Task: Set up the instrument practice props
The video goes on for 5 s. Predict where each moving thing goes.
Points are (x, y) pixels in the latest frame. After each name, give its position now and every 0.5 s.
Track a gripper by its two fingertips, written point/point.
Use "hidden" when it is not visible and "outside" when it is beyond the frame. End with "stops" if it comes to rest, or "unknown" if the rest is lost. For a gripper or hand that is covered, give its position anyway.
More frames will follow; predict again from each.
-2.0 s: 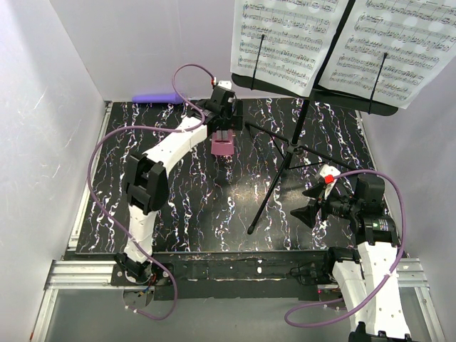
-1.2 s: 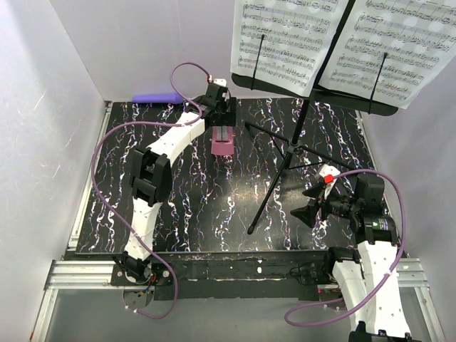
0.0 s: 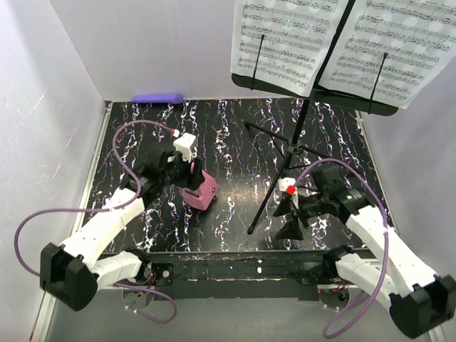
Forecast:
pink metronome: (199, 189) (186, 195) (179, 189) (176, 190) (175, 190) (176, 190) (175, 190) (176, 192) (174, 192) (173, 193) (171, 195)
clear plastic metronome cover: (192, 182) (177, 189) (169, 185) (167, 184) (168, 184) (168, 184) (167, 184) (168, 185) (166, 185) (163, 189) (160, 193)
robot's left gripper: (189, 172)/(203, 178) (175, 180)/(190, 186) (163, 175)/(180, 181) (169, 172)/(187, 181) (164, 169)/(182, 177) (166, 170)/(185, 178) (166, 171)/(184, 178) (165, 172)/(184, 179) (165, 172)/(183, 179) (162, 177)/(180, 186) (161, 183)/(178, 192)
robot's right gripper: (274, 236)/(273, 216) (236, 226)/(231, 209) (207, 205)/(208, 193) (189, 197)/(193, 191) (187, 196)/(190, 192) (186, 195)/(188, 192) (187, 192)/(188, 190) (188, 194)/(190, 192) (189, 192)/(189, 192) (189, 194)/(189, 194) (188, 199)/(188, 199)

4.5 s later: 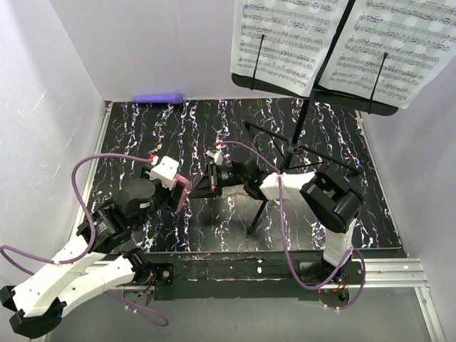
pink metronome: (173, 193) (171, 195) (175, 200) (183, 210) (192, 213) (198, 208) stops
clear plastic metronome cover: (163, 189) (160, 193) (165, 196) (176, 204) (187, 206) (194, 202) stops
robot's left gripper: (163, 177)/(180, 187) (160, 183)/(178, 192) (163, 186)/(180, 193) (171, 195)/(188, 198) (180, 196)/(197, 198) (184, 193)/(200, 194) (185, 192)/(202, 192) (183, 193)/(205, 193) (178, 190)/(204, 190) (179, 198)/(205, 198) (182, 198)/(205, 199)
robot's right gripper: (189, 195)/(189, 195) (188, 199)/(188, 199) (184, 201)/(190, 202) (219, 230)/(216, 212) (241, 238)/(232, 217) (245, 238)/(235, 217) stops

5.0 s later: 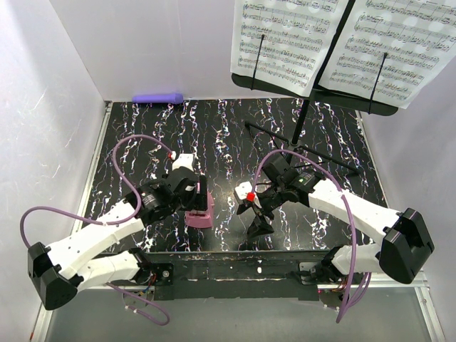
pink metronome: (199, 208) (200, 209) (207, 210) (208, 210) (207, 210) (209, 213) (208, 215) (207, 211) (216, 204) (222, 199) (222, 199)
clear plastic metronome cover: (197, 203) (197, 204) (199, 206) (200, 206) (199, 206) (200, 209) (200, 211) (196, 208) (195, 206) (188, 200) (165, 191)
robot's left gripper: (182, 198)/(205, 199) (190, 196)/(204, 201) (201, 196)/(209, 209) (202, 196)/(209, 210) (200, 194)/(207, 207) (200, 197)/(207, 210) (200, 197)/(206, 210) (199, 194)/(206, 207) (196, 192)/(204, 204) (187, 184)/(198, 192) (153, 178)/(164, 175)
robot's right gripper: (247, 237)/(237, 215) (247, 234)/(238, 212) (237, 219)/(231, 198) (217, 201)/(212, 180) (219, 213)/(210, 193) (209, 210)/(201, 193) (209, 208)/(203, 195) (211, 205)/(205, 191) (219, 200)/(213, 186) (224, 192)/(220, 179) (224, 193)/(222, 179)

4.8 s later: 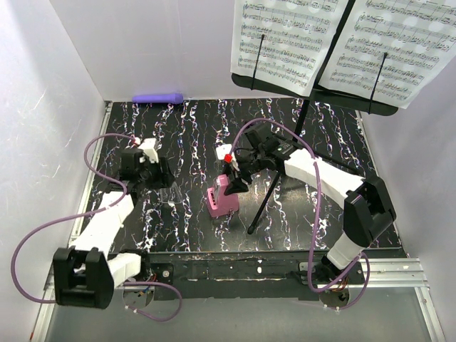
clear plastic metronome cover: (170, 192) (156, 187) stops
robot's left gripper: (162, 179)/(174, 178) (146, 178)/(156, 172) (138, 171)/(158, 162) (175, 174)/(191, 177) (201, 190)/(214, 201) (210, 189)/(214, 192) (214, 188)/(216, 189) (219, 187)/(222, 188) (219, 191)/(221, 193) (193, 185)/(212, 197) (182, 189)/(204, 198)
robot's right gripper: (224, 193)/(221, 179) (224, 192)/(222, 179) (224, 193)/(221, 179) (226, 193)/(223, 179) (231, 195)/(226, 181) (231, 196)/(226, 182) (230, 195)/(226, 182) (231, 195)/(226, 181) (230, 194)/(226, 181) (234, 199)/(230, 180) (253, 200)/(247, 177)

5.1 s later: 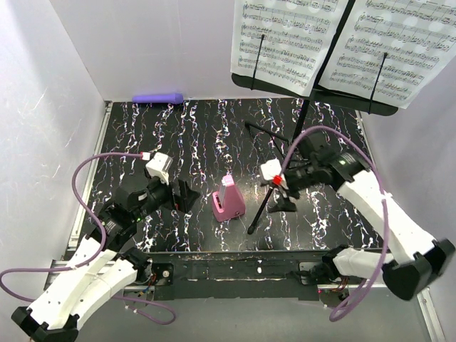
robot's left gripper: (176, 184)/(199, 192) (151, 173)/(171, 168) (150, 174)/(172, 172) (150, 176)/(173, 173) (148, 178)/(172, 175) (150, 177)/(175, 176) (150, 177)/(175, 177) (151, 177)/(176, 177) (151, 178)/(176, 178) (151, 178)/(176, 178) (144, 176)/(170, 175)
robot's right gripper: (267, 211)/(260, 187) (311, 199)/(333, 186) (334, 177)/(359, 182) (332, 186)/(356, 187) (332, 188)/(354, 189) (331, 189)/(353, 189) (331, 190)/(353, 190) (330, 190)/(353, 190) (331, 190)/(353, 190) (331, 190)/(354, 190) (344, 185)/(367, 195)

